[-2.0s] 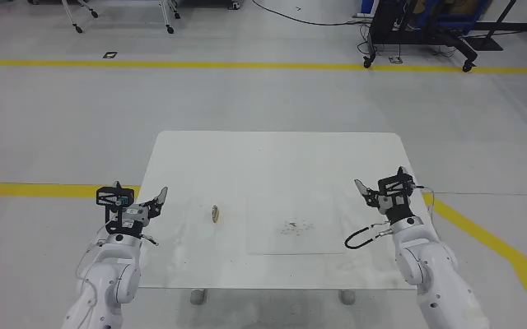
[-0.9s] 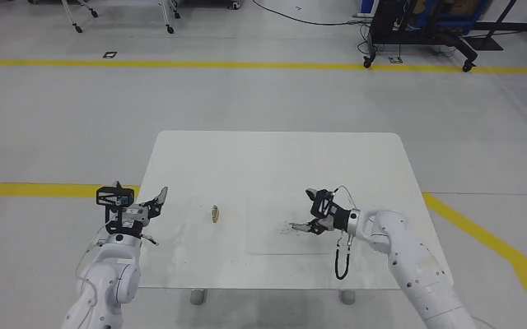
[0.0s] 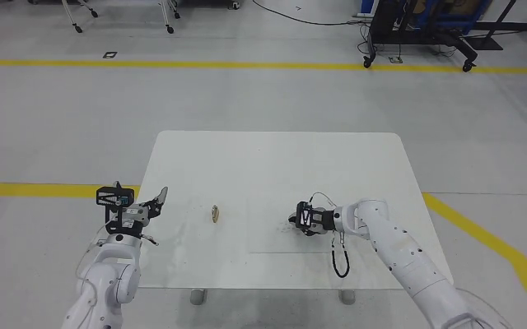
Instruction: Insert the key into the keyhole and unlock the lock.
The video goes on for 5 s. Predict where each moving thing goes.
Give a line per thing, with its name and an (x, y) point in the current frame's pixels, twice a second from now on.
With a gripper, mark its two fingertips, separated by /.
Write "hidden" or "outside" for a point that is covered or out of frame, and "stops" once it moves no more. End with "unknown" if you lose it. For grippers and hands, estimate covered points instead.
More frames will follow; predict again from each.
small silver key: (293, 223) (295, 216) (296, 208) (296, 199) (297, 191) (296, 192) (294, 191) (286, 181) (280, 178) (276, 182) (272, 181)
robot's left gripper: (121, 183)/(173, 189) (121, 183)/(173, 189) (121, 183)/(173, 189) (121, 183)/(173, 189) (125, 178)/(178, 187) (238, 165)/(246, 168) (253, 172)/(254, 181) (267, 183)/(269, 193) (271, 184)/(273, 190) (273, 187)/(275, 190) (272, 185)/(272, 185)
robot's right gripper: (290, 223)/(290, 222) (292, 216)/(292, 215) (289, 209)/(289, 208) (285, 196)/(285, 196) (299, 186)/(299, 185) (299, 186)/(299, 185) (295, 187)/(295, 187) (289, 167)/(289, 167) (281, 170)/(281, 170) (277, 176)/(277, 176) (276, 178)/(276, 178)

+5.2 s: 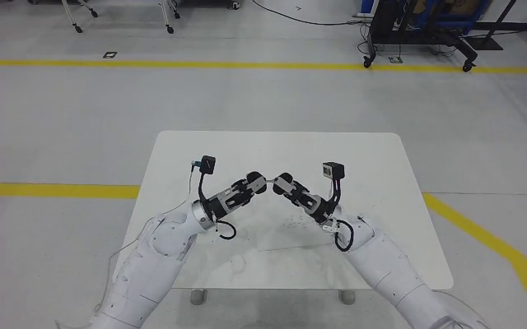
small silver key: (271, 181) (270, 181) (267, 180) (263, 175) (270, 187) (274, 196) (277, 203) (286, 197) (291, 193) stops
robot's left gripper: (266, 178)/(267, 179) (264, 177)/(269, 183) (267, 180)/(267, 180) (258, 170)/(258, 170) (270, 192)/(270, 192) (276, 201)/(276, 202) (275, 202)/(275, 203) (261, 185)/(274, 201) (236, 183)/(264, 212) (204, 199)/(238, 223) (216, 209)/(227, 216)
robot's right gripper: (275, 179)/(275, 179) (274, 180)/(274, 180) (272, 180)/(272, 180) (282, 184)/(273, 177) (276, 213)/(277, 192) (279, 211)/(278, 201) (278, 204)/(278, 203) (285, 200)/(285, 200) (292, 196)/(292, 196) stops

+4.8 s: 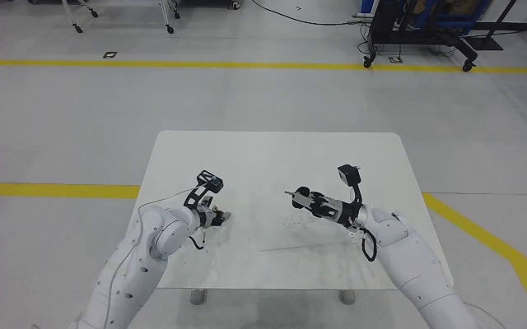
small silver key: (291, 193) (291, 193) (291, 193) (291, 193) (291, 193) (291, 193) (291, 193) (291, 193) (291, 193) (283, 192) (272, 189)
brass padlock: (215, 214) (217, 214) (220, 213) (223, 212) (224, 212) (225, 213) (223, 213) (225, 212) (225, 208) (233, 202) (244, 196)
robot's left gripper: (211, 203)/(234, 217) (213, 209)/(225, 216) (223, 211)/(223, 211) (225, 209)/(225, 210) (221, 208)/(231, 214) (228, 210)/(228, 210) (225, 211)/(226, 212) (222, 210)/(230, 215) (226, 210)/(227, 210) (229, 183)/(230, 183) (252, 179)/(253, 179)
robot's right gripper: (292, 196)/(292, 196) (292, 196)/(292, 196) (292, 196)/(292, 196) (292, 196)/(292, 196) (292, 196)/(292, 196) (292, 196)/(292, 196) (292, 196)/(292, 196) (292, 196)/(292, 196) (292, 196)/(292, 196) (292, 196)/(292, 196) (266, 190)/(266, 189)

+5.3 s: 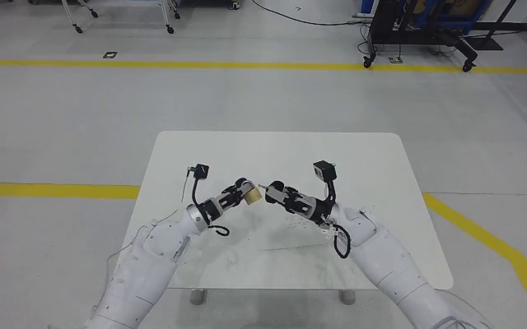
small silver key: (264, 188) (280, 183) (283, 184) (280, 187) (273, 189) (269, 190) (269, 188) (269, 188) (265, 190) (266, 189) (268, 187)
brass padlock: (251, 192) (259, 199) (259, 192) (262, 184) (262, 182) (261, 179) stops
robot's left gripper: (254, 183)/(254, 183) (264, 189)/(265, 189) (262, 183)/(262, 182) (266, 178)/(266, 178) (265, 172)/(265, 172) stops
robot's right gripper: (266, 189)/(266, 189) (286, 186)/(286, 186) (282, 185)/(282, 185) (284, 189)/(284, 189) (274, 192)/(274, 192) (273, 188)/(273, 188) (270, 190)/(270, 190) (271, 188)/(271, 188) (266, 190)/(266, 190) (268, 188)/(268, 188) (269, 186)/(269, 186)

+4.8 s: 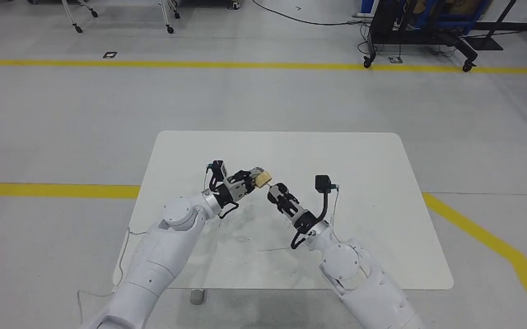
robot's right gripper: (271, 186)/(271, 187) (264, 190)/(264, 190) (268, 187)/(268, 187) (263, 187)/(277, 194) (266, 189)/(280, 197) (270, 188)/(270, 188) (269, 186)/(273, 189) (272, 188)/(272, 188) (269, 184)/(275, 190) (287, 180)/(270, 202) (276, 181)/(268, 190)

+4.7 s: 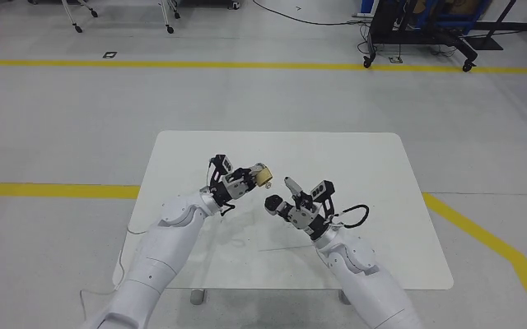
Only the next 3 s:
small silver key: (267, 183) (268, 183) (269, 185) (270, 185) (268, 190) (271, 208) (279, 231)
brass padlock: (262, 174) (263, 175) (265, 176) (266, 175) (264, 178) (268, 196) (276, 220)
robot's left gripper: (267, 166)/(267, 165) (269, 167)/(269, 167) (270, 168)/(270, 168) (272, 170)/(272, 170) (268, 166)/(268, 166) (277, 188)/(277, 187) (281, 215)/(282, 214)
robot's right gripper: (290, 177)/(267, 201) (272, 183)/(267, 188) (271, 187)/(270, 187) (273, 186)/(273, 186) (280, 180)/(264, 197) (331, 169)/(319, 188) (347, 167)/(338, 186)

